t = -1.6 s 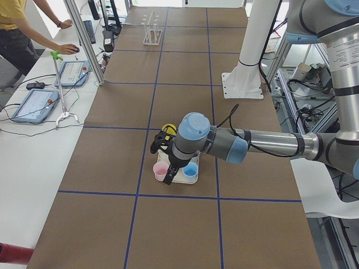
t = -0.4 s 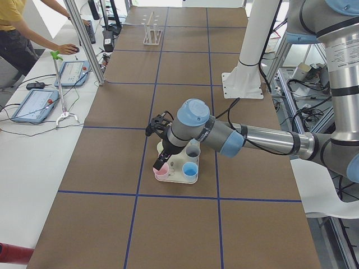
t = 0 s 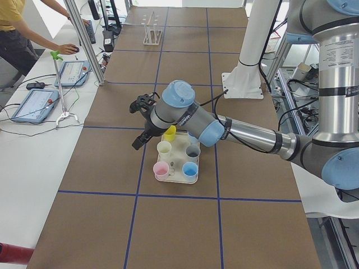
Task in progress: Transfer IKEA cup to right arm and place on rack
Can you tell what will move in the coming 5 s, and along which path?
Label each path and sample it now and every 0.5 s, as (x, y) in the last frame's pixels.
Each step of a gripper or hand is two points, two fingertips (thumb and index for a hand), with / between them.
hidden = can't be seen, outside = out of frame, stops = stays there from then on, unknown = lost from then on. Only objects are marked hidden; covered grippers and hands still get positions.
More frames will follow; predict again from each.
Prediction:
pink cup: (161, 170) (161, 170) (161, 170) hidden hidden hidden (160, 170) (159, 168) (158, 167) (153, 144) (148, 115)
human hand on the right: (84, 26)/(89, 25) (85, 27)/(90, 25) (84, 27)/(89, 26) (79, 28)/(84, 29) (74, 29)/(79, 31) (73, 31)/(78, 34) (74, 34)/(78, 36) (73, 35)/(77, 34) (72, 35)/(77, 32) (67, 34)/(73, 30) (61, 32)/(69, 29)
robot's left gripper: (138, 148)/(153, 135) (128, 149)/(144, 137) (131, 164)/(146, 151) (140, 177)/(152, 163) (146, 180)/(156, 166) (148, 180)/(157, 168) (155, 177)/(160, 171) (158, 175)/(160, 172) (159, 172)/(159, 172) (148, 160)/(148, 160) (149, 111)/(149, 111)
robot's right gripper: outside outside (175, 4)/(171, 0) (177, 14)/(174, 10) (177, 15)/(174, 12) (177, 16)/(174, 12) (177, 16)/(174, 12) (177, 16)/(174, 12) (175, 16)/(171, 12) (168, 23)/(162, 20) (171, 38)/(162, 35)

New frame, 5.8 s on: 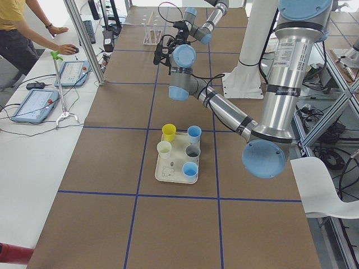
human hand on the left: (73, 47)/(78, 49) (59, 43)/(61, 48) (48, 39)/(49, 46) (47, 32)/(50, 39) outside outside outside outside outside outside outside
human hand on the right: (54, 36)/(68, 30) (54, 36)/(68, 30) (54, 35)/(68, 30) (54, 31)/(65, 29) (48, 29)/(56, 29) (36, 26)/(41, 28) (27, 25)/(30, 27) outside outside outside outside
robot's left gripper: (172, 64)/(172, 64) (175, 52)/(175, 52) (177, 56)/(177, 56) (177, 59)/(177, 59) (179, 60)/(179, 60) (179, 61)/(179, 61) (179, 61)/(179, 61) (179, 61)/(179, 61) (179, 62)/(179, 59) (173, 67)/(175, 53) (158, 86)/(163, 72)
robot's right gripper: (181, 56)/(169, 54) (186, 61)/(174, 58) (187, 61)/(175, 57) (187, 60)/(175, 56) (187, 60)/(175, 56) (187, 60)/(175, 56) (187, 60)/(176, 56) (186, 60)/(176, 57) (185, 61)/(176, 58) (185, 61)/(176, 58) (178, 57)/(170, 53)

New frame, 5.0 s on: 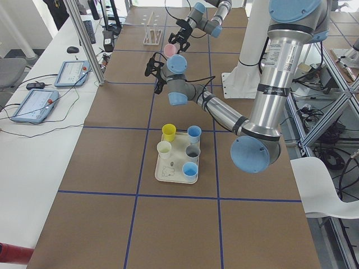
pink cup: (171, 50) (157, 30) (147, 14) (143, 8) (140, 5) (140, 9) (141, 12) (143, 14) (144, 17) (144, 19) (144, 21)
robot's left gripper: (157, 89)/(162, 75) (145, 119)/(155, 105) (140, 142)/(153, 129) (142, 147)/(155, 133) stops
robot's right gripper: (177, 56)/(169, 51) (162, 36)/(155, 29) (150, 10)/(143, 4) outside (141, 4)/(134, 3) (143, 6)/(136, 6) (144, 9)/(138, 9) (146, 10)/(140, 11) (147, 12)/(141, 13) stops

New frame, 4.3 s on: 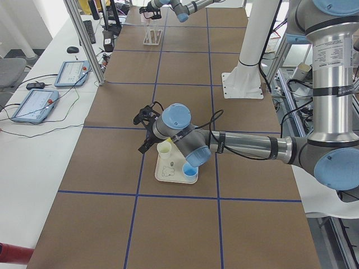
cream cup: (164, 150) (164, 150) (164, 150) (164, 150) (164, 150) (164, 150) (164, 150) (164, 150) (163, 149) (160, 147) (158, 146)
robot's left gripper: (143, 148)/(155, 134) (143, 148)/(155, 134) (143, 148)/(156, 134) (143, 147)/(156, 133) (144, 154)/(156, 140) (149, 155)/(158, 141) (154, 156)/(161, 142) (159, 155)/(163, 145) (161, 156)/(163, 151) (162, 154)/(162, 153) (156, 152)/(156, 151)
robot's right gripper: (147, 13)/(141, 14) (147, 13)/(141, 14) (148, 13)/(139, 13) (147, 15)/(138, 13) (154, 26)/(144, 18) (162, 33)/(153, 25) (168, 39)/(159, 33) (170, 41)/(161, 35) (171, 41)/(161, 35) (172, 42)/(162, 37) (175, 48)/(164, 43)

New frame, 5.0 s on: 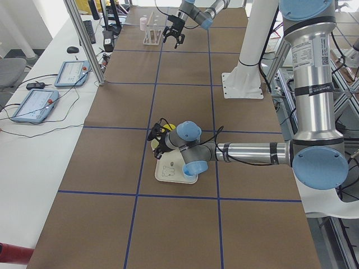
cream cup: (158, 146) (160, 106) (166, 81) (174, 69) (181, 56) (184, 52) (183, 53) (183, 54) stops
robot's left gripper: (156, 150)/(156, 150) (157, 118)/(157, 117) (167, 78)/(167, 78) (176, 61)/(176, 61) (183, 58)/(183, 58) (183, 59)/(183, 59) (183, 59)/(183, 59) (181, 62)/(181, 62) stops
robot's right gripper: (175, 49)/(165, 44) (182, 59)/(171, 55) (188, 62)/(176, 59) (189, 61)/(177, 58) (189, 60)/(177, 57) (190, 60)/(177, 57) (191, 60)/(179, 57) (191, 60)/(179, 57) (190, 60)/(178, 57) stops

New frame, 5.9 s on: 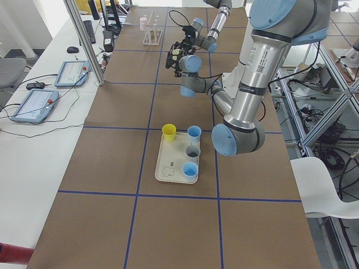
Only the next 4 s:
cream cup: (178, 55) (168, 46) (159, 36) (150, 21) (146, 2) hidden hidden hidden (149, 15)
robot's left gripper: (175, 71)/(178, 57) (163, 85)/(168, 71) (153, 106)/(161, 93) (145, 122)/(157, 110) stops
robot's right gripper: (184, 59)/(176, 56) (173, 59)/(166, 55) (164, 48)/(157, 43) (156, 22)/(149, 16) outside outside outside (149, 3)/(143, 4) (150, 7)/(143, 8)

